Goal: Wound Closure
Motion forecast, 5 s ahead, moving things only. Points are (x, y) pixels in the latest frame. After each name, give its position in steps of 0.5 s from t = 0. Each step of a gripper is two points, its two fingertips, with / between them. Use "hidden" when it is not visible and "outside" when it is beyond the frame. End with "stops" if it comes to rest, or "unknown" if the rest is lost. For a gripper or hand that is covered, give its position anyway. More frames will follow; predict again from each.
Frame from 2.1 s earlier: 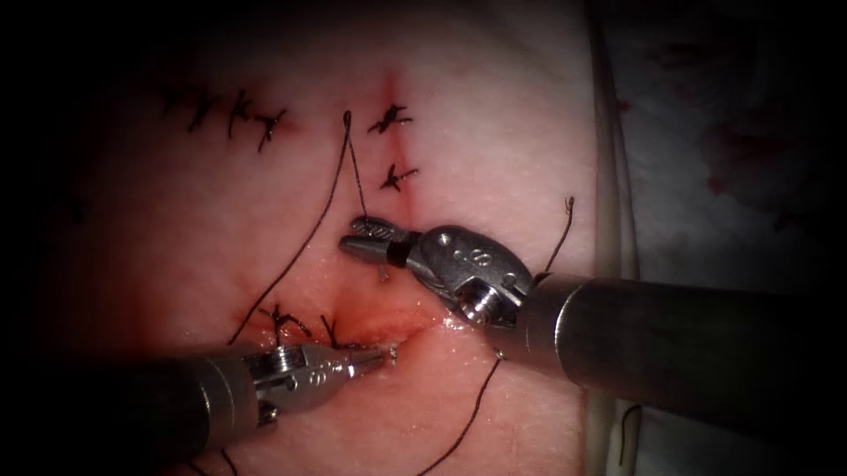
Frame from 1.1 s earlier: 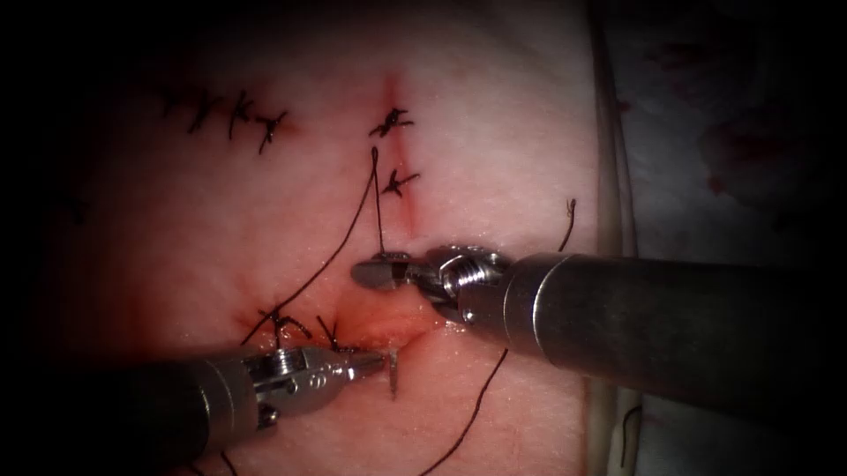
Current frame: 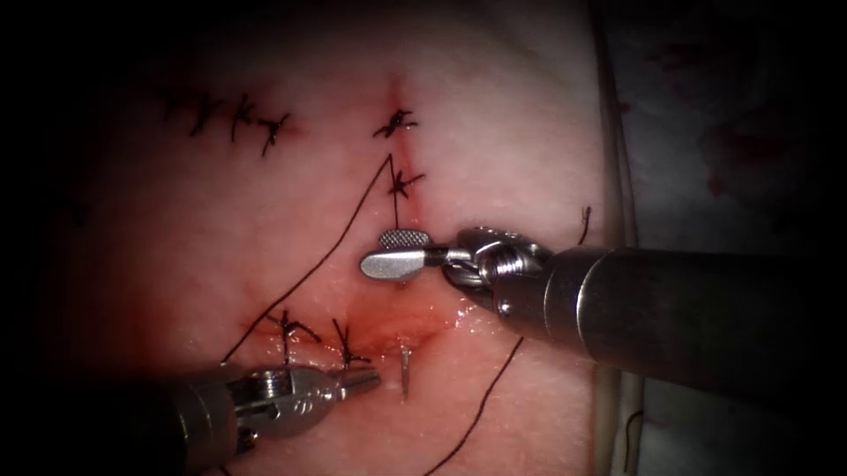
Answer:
curved suture needle: (402, 317) (423, 315) (436, 317) (450, 314) (447, 310) (439, 360) (449, 404) (424, 159) (417, 159) (431, 272) (444, 300)
black suture thread: (365, 328) (379, 326) (388, 325) (403, 323) (400, 324) (382, 342) (372, 358) (392, 323) (407, 311) (418, 315) (425, 311)
left gripper: (376, 370)/(381, 382) (414, 354)/(415, 384) (444, 350)/(441, 384) (469, 331)/(461, 378) (463, 347)/(459, 374) (458, 380)/(458, 399) (471, 418)/(466, 441) (440, 193)/(446, 222) (434, 208)/(439, 237) (447, 332)/(447, 356) (457, 365)/(457, 387)
right gripper: (360, 266)/(379, 239) (429, 255)/(444, 229) (442, 259)/(454, 233) (441, 266)/(453, 239) (460, 252)/(472, 228) (480, 258)/(493, 234) (478, 276)/(490, 254) (480, 289)/(492, 265) (502, 283)/(510, 261) (498, 276)/(503, 263) (466, 281)/(472, 276)

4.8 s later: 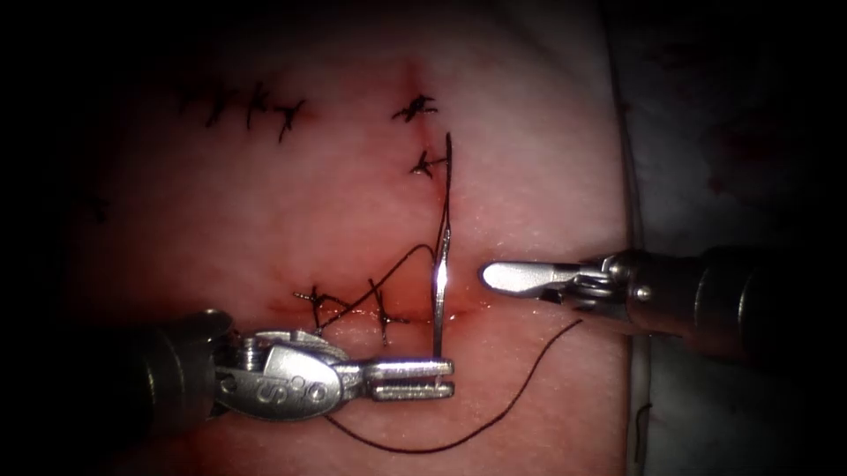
curved suture needle: (441, 301) (450, 299) (454, 302) (456, 301) (468, 295) (477, 297) (471, 300) (458, 288) (441, 283) (429, 302) (426, 315)
black suture thread: (425, 313) (426, 308) (426, 308) (421, 306) (412, 299) (413, 285) (416, 269) (411, 268) (407, 274) (401, 283) (394, 282)
left gripper: (453, 368)/(453, 390) (464, 361)/(464, 383) (467, 367)/(467, 389) (443, 329)/(461, 407) (419, 301)/(446, 404) (434, 346)/(433, 359) (425, 318)/(420, 328) (414, 320)/(404, 330) (415, 330)/(395, 342) (414, 329)/(390, 343) (407, 295)/(399, 321)
right gripper: (480, 276)/(486, 270) (445, 288)/(451, 284) (433, 291)/(440, 287) (425, 292)/(432, 289) (438, 276)/(443, 269) (448, 273)/(451, 258) (445, 270)/(447, 253) (437, 252)/(441, 232) (425, 246)/(432, 227) (408, 273)/(415, 253) (401, 296)/(406, 275)

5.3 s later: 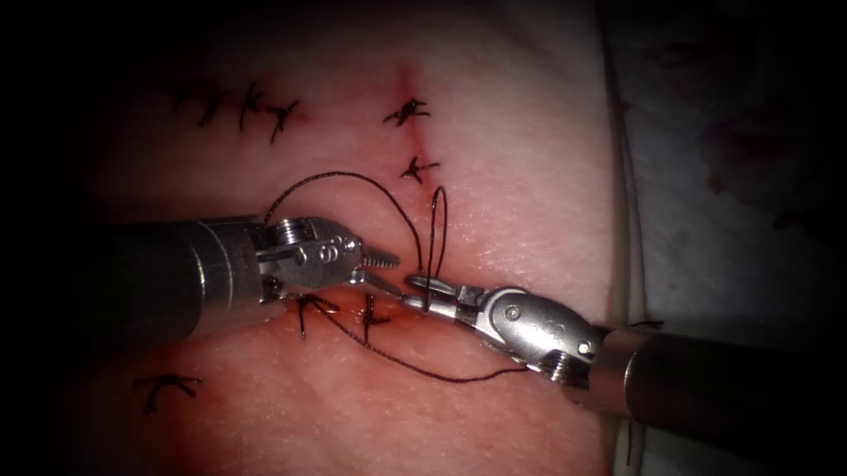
curved suture needle: (427, 315) (427, 299) (431, 283) (429, 295) (433, 305) (436, 318) (433, 332) (430, 346) (426, 336) (423, 323) (422, 319)
black suture thread: (388, 276) (371, 278) (369, 266) (368, 276) (374, 285) (377, 291) (369, 297) (361, 303) (352, 302) stops
left gripper: (400, 262)/(408, 300) (429, 358)/(430, 377) (433, 369)/(433, 382) (425, 386)/(425, 399) (425, 397)/(425, 410) (429, 407)/(429, 419) (429, 413)/(428, 425) (429, 418)/(428, 430) (418, 409)/(418, 422) (411, 403)/(411, 416) (409, 404)/(409, 417)
right gripper: (402, 301)/(406, 280) (404, 278)/(410, 260) (404, 250)/(410, 239) (400, 258)/(405, 248) (401, 269)/(407, 263) (401, 281)/(406, 277) (393, 300)/(399, 296) (386, 319)/(392, 314) (391, 321)/(403, 300) (393, 304)/(409, 273) (388, 286)/(403, 261)

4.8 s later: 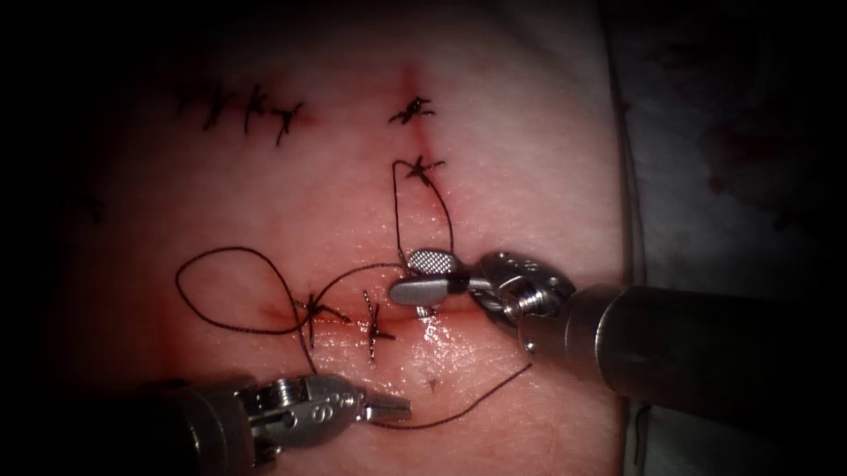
curved suture needle: (423, 321) (421, 317) (427, 327) (431, 351) (433, 340) (436, 325) (440, 321) (443, 319) (441, 336) (390, 323) (336, 336)
black suture thread: (349, 300) (348, 302) (351, 308) (353, 317) (371, 314) (388, 309) (392, 309) (391, 312) (390, 323) (369, 322) (354, 322)
left gripper: (410, 403)/(410, 416) (407, 405)/(407, 418) (408, 408)/(408, 421) (411, 413)/(410, 426) (414, 384)/(415, 415) (444, 345)/(448, 396) (464, 335)/(469, 378) (466, 337)/(470, 357) (467, 331)/(468, 342) (406, 345)/(406, 371) (352, 387)/(353, 422)
right gripper: (389, 291)/(406, 260) (386, 279)/(399, 261) (396, 287)/(408, 275) (404, 310)/(415, 299) (428, 291)/(443, 271) (499, 254)/(514, 232) (530, 253)/(543, 232) (519, 270)/(531, 248) (500, 283)/(512, 260) (507, 350)/(519, 308) (489, 396)/(504, 337)

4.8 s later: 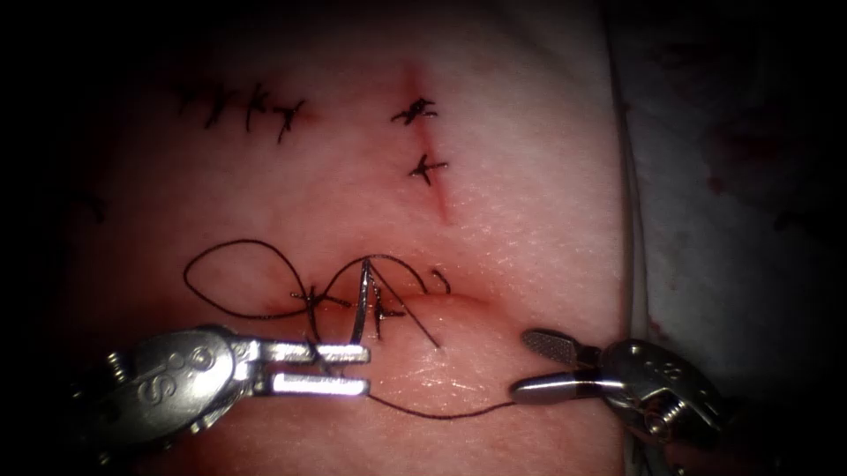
curved suture needle: (360, 316) (299, 365) (296, 373) (274, 375) (202, 364) (116, 350) (56, 325) (84, 327) (105, 326) (123, 326) (118, 324)
black suture thread: (356, 321) (351, 323) (351, 325) (346, 327) (338, 348) (328, 374) (323, 351) (328, 351) (326, 356) (336, 383) (335, 382)
left gripper: (369, 354)/(368, 387) (326, 436)/(331, 473) (328, 451)/(328, 474) (313, 444)/(317, 474) (240, 424)/(246, 458) (153, 401)/(159, 435) (90, 361)/(99, 397) (115, 375)/(126, 410) (141, 373)/(151, 406) (162, 375)/(171, 408) (156, 369)/(165, 403)
right gripper: (511, 390)/(523, 337) (457, 405)/(476, 336) (416, 361)/(431, 324) (407, 397)/(415, 382) outside outside (413, 449)/(416, 384) (417, 395)/(425, 332) (408, 394)/(410, 381) outside outside

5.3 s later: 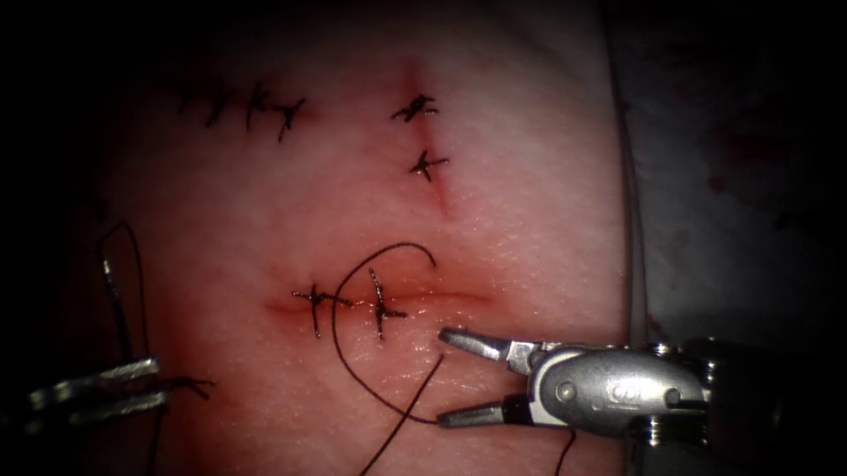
curved suture needle: (118, 323) (118, 323) (118, 323) (122, 324) (122, 324) (122, 323) (123, 322) (128, 323) (130, 325) (138, 315) (179, 265)
black suture thread: (333, 382) (333, 382) (327, 378) (309, 312) (302, 294) (302, 294) (302, 294) (310, 297) (325, 310) (331, 343) (324, 338)
left gripper: (157, 365)/(167, 398) (156, 366)/(167, 400) (156, 366)/(166, 400) (163, 368)/(172, 401) (163, 368)/(171, 402) (164, 367)/(172, 401) (165, 367)/(173, 402) (170, 368)/(178, 402) (172, 370)/(180, 403) (181, 358)/(189, 391) (229, 299)/(236, 329)
right gripper: (437, 420)/(441, 333) (426, 398)/(423, 321) (409, 422)/(410, 398) outside (410, 474)/(404, 457) (435, 421)/(426, 361) (414, 373)/(413, 351) (405, 425)/(407, 415) (392, 474)/(388, 472) outside outside

